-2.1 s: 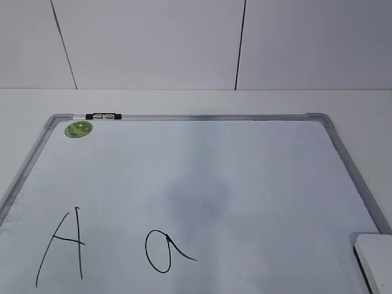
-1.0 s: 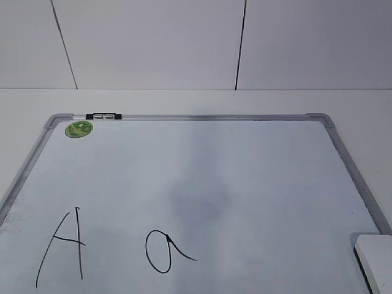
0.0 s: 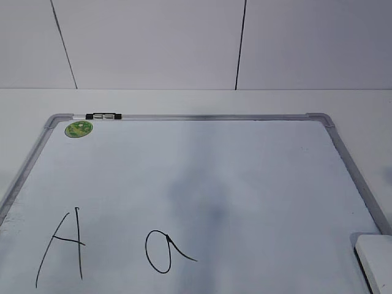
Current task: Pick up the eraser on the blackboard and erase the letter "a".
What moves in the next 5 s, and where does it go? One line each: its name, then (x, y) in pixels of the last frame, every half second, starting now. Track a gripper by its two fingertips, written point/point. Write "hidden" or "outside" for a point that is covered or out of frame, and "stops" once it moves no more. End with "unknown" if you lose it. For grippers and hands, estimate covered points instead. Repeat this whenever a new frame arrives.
left gripper: outside outside outside outside (6, 195)/(1, 193) (11, 201)/(5, 199) stops

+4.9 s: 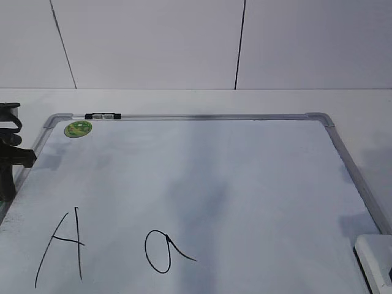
white board eraser: (388, 281) (388, 281) (388, 281) (388, 281) (388, 281) (389, 281) (382, 262) (372, 236) (310, 218) (230, 230) (183, 265)
right gripper: (391, 284)/(391, 276) (385, 279)/(391, 271) (381, 277)/(391, 269) (375, 288)/(391, 280) (373, 293)/(391, 285) (373, 293)/(391, 286) (366, 275)/(391, 265) (355, 248)/(391, 236) (292, 231)/(337, 214) (212, 247)/(253, 221) (162, 283)/(203, 254)

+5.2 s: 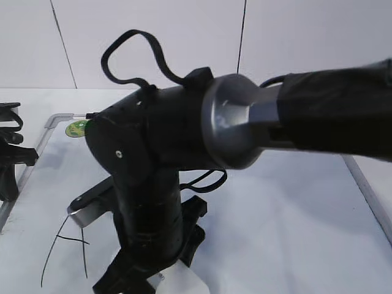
white board eraser: (168, 276) (190, 240) (216, 210) (171, 250) (223, 208) (288, 175) (334, 168) (339, 171) stops
left gripper: (13, 201)/(4, 200) (13, 201)/(4, 200) (12, 202)/(3, 200) (13, 201)/(4, 200) (13, 201)/(4, 200) (12, 201)/(3, 200) (13, 202)/(4, 200) (13, 202)/(4, 200) (16, 202)/(9, 201) (27, 202)/(23, 203) outside
right gripper: (146, 293)/(187, 265) (171, 256)/(212, 229) (199, 225)/(238, 199) (151, 270)/(193, 236) (204, 219)/(246, 201) (270, 181)/(312, 173) (316, 173)/(359, 168) (322, 176)/(365, 172) (322, 175)/(365, 171) (323, 170)/(364, 168) outside

